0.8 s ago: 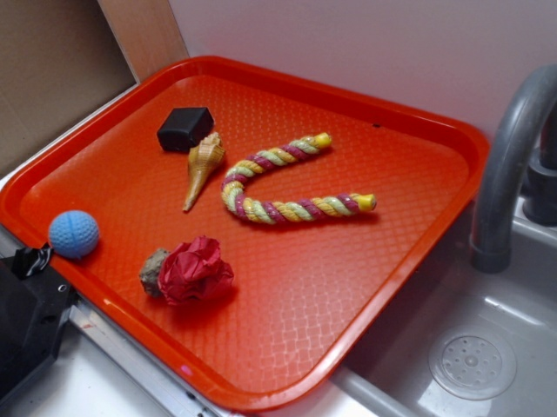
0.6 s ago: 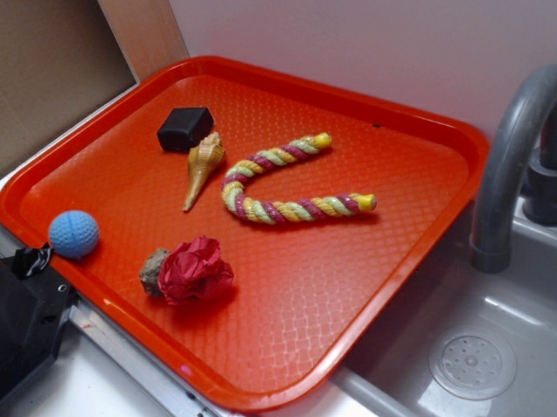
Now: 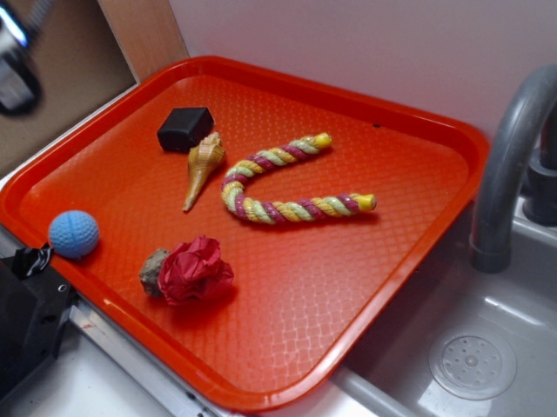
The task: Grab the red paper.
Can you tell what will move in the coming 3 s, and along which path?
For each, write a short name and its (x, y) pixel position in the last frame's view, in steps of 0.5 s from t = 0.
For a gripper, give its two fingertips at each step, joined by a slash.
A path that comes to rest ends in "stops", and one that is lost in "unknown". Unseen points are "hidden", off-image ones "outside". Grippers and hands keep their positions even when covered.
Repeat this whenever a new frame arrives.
crumpled red paper: (195, 270) (195, 270) (195, 270) (195, 270) (189, 277) (178, 261) (168, 188)
brown rock: (159, 273) (159, 273) (159, 273) (159, 273) (155, 274) (151, 275) (148, 275)
robot's right gripper: (32, 42)/(45, 80) (145, 138)/(146, 199) (171, 189)/(176, 257) (197, 222)/(204, 291) (195, 243)/(204, 310) (184, 241)/(193, 292) (170, 158)/(191, 194)

